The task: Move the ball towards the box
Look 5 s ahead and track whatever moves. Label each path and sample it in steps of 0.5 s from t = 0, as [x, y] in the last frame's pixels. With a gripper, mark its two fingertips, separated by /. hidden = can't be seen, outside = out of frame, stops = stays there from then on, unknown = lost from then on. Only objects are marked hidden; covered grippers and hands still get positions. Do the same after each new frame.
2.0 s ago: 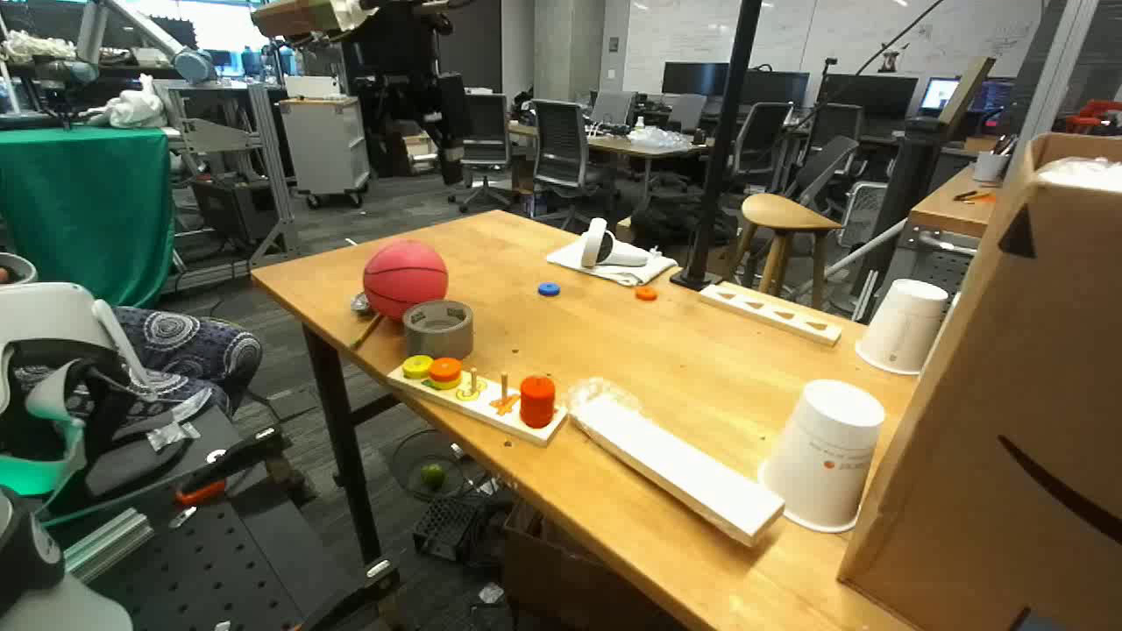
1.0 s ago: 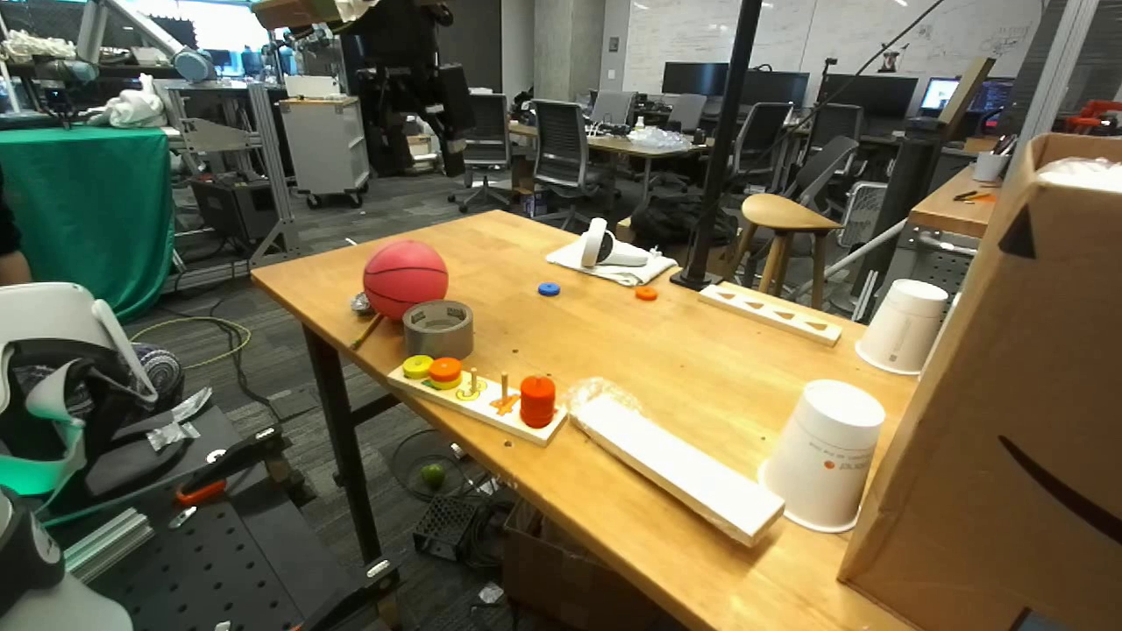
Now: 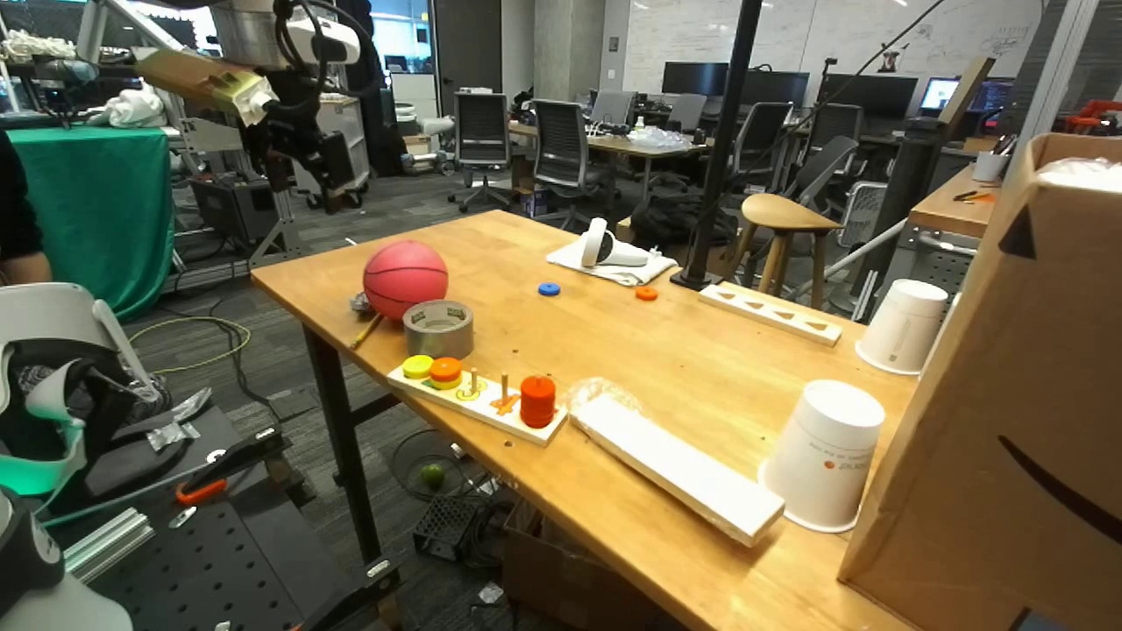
small pink basketball: [405, 282] [411, 284] [416, 285] [466, 283] [506, 289] [562, 315] [633, 345] [656, 341] [616, 306] [577, 286] [555, 289]
grey tape roll: [438, 330] [440, 330] [442, 331] [456, 337] stops
gripper: [335, 208]/[285, 189] [313, 240]/[254, 219] [355, 272]/[294, 256] [449, 215]/[384, 222] [444, 188]/[377, 204] [385, 274]/[322, 268] [405, 303]/[343, 294] [439, 313]/[374, 306] [463, 284]/[398, 281] [479, 254]/[420, 247] [488, 260]/[436, 250]

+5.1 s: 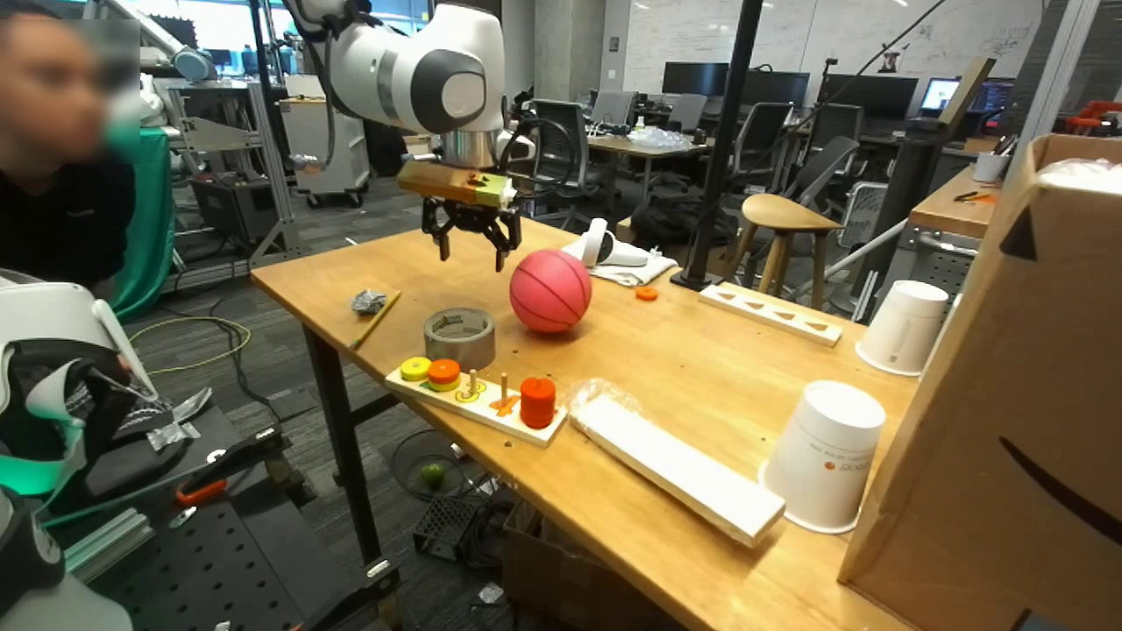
small pink basketball: [550, 291] [583, 315] [615, 339] [583, 326] [548, 306] [564, 296] [578, 306] [584, 315] [584, 315] [581, 312] [574, 306]
gripper: [499, 269]/[448, 259] [581, 235]/[522, 249] [536, 167]/[478, 200] [487, 233]/[427, 253] [487, 233]/[428, 253] [485, 246]/[429, 257] [503, 267]/[452, 267] [610, 259]/[555, 269] [648, 158]/[594, 191] [504, 225]/[462, 226] [468, 273]/[429, 258]

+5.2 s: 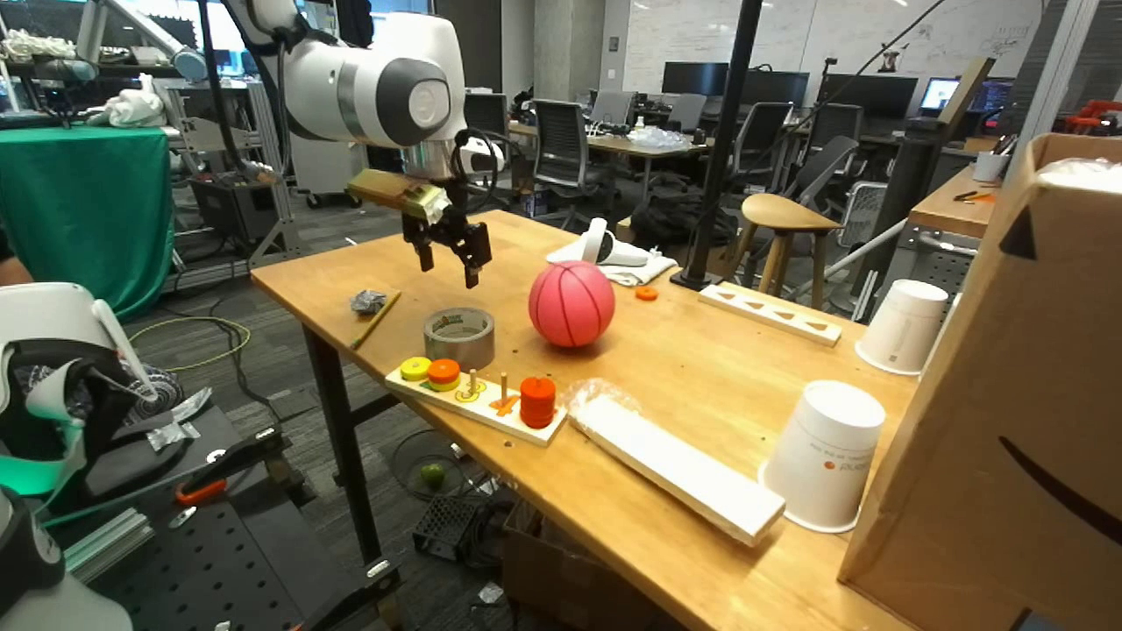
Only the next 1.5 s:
small pink basketball: [572, 303] [633, 327] [747, 361] [800, 365]
gripper: [471, 284]/[429, 270] [563, 287]/[510, 289] [655, 181]/[599, 213] [614, 201]/[563, 230]

